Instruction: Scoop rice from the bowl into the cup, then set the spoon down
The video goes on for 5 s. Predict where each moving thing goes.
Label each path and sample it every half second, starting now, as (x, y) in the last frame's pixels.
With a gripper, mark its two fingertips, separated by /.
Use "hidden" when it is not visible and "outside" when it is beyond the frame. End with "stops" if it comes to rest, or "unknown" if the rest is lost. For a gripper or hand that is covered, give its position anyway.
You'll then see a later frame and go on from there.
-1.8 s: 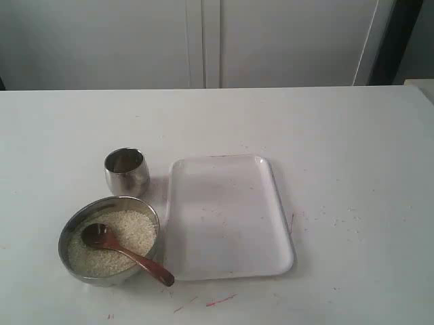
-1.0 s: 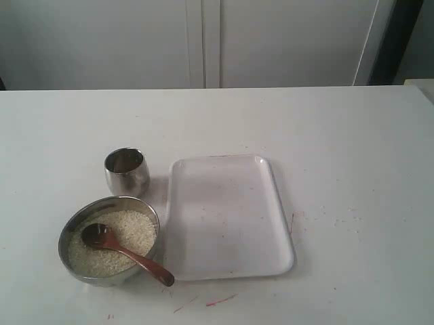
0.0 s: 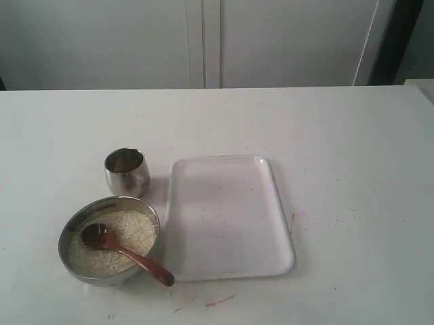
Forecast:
robot's right gripper: outside (344, 125)/(344, 125) (185, 240)/(185, 240) (149, 267)/(149, 267) (125, 284)/(158, 244) (126, 286)/(156, 241) (145, 294)/(170, 255) (139, 291)/(167, 256) (135, 294)/(163, 260) (139, 298)/(162, 270) (146, 290)/(155, 278)

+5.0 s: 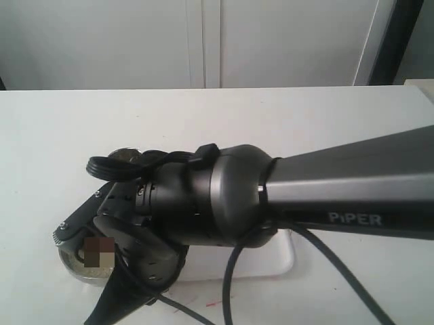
brown wooden spoon: (126, 253) (139, 238) hidden (129, 209) (167, 213) (171, 214) (164, 214) (158, 219) (155, 227) (157, 233) (155, 223)
robot's right gripper: (146, 290)/(155, 278) (168, 270)/(178, 258) (187, 223)/(193, 205) (164, 215)/(166, 200) (221, 217)/(222, 204) (204, 228)/(204, 215) (197, 222)/(197, 209) (193, 221)/(193, 209) (193, 228)/(194, 216) (197, 239)/(198, 226) (183, 253)/(185, 240)

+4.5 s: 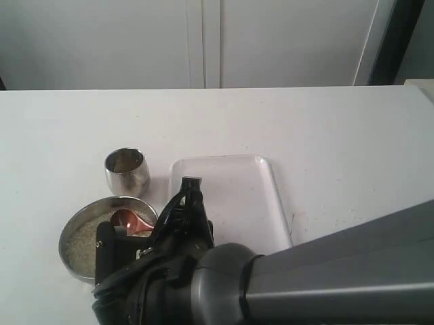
brown wooden spoon: (157, 233) (155, 223) (153, 213) (154, 201) (162, 183) (171, 165) (162, 152) (153, 151) hidden hidden hidden
robot's right gripper: (197, 239)/(198, 226) (183, 253)/(185, 240) (173, 264)/(179, 250) (180, 234)/(188, 221) (192, 245)/(200, 231) (204, 204)/(212, 194) (180, 178)/(188, 169) (186, 165)/(192, 155) (191, 162)/(194, 151) (190, 151)/(192, 140) (196, 150)/(197, 139)

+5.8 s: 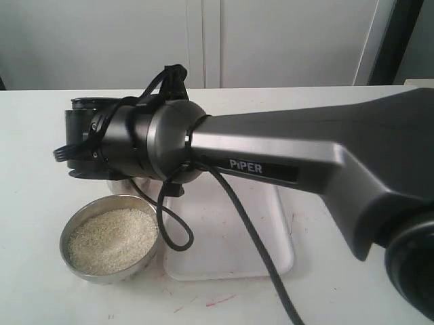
brown wooden spoon: hidden hidden hidden hidden hidden (208, 128) (250, 184) hidden hidden hidden hidden
robot's right gripper: (198, 136)/(199, 125) (199, 128)/(198, 117) (199, 125)/(198, 114) (197, 148)/(199, 137) (175, 129)/(186, 120) (264, 166)/(281, 162) (214, 236)/(228, 235) (228, 223)/(240, 223) (225, 224)/(236, 223) (224, 235)/(235, 233) (217, 231)/(229, 229)

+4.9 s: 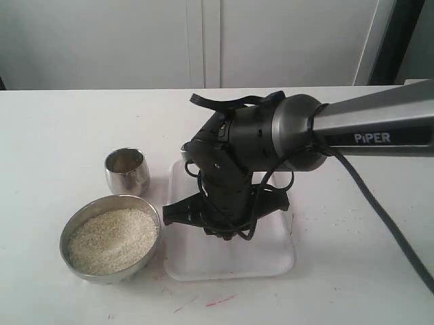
robot's right gripper: (219, 232)/(231, 231) (220, 234)/(231, 233) (218, 237)/(235, 234) (217, 227)/(235, 222) (234, 229)/(255, 219) (275, 268)/(295, 247) (285, 186)/(303, 158) (354, 197)/(372, 183) outside outside outside

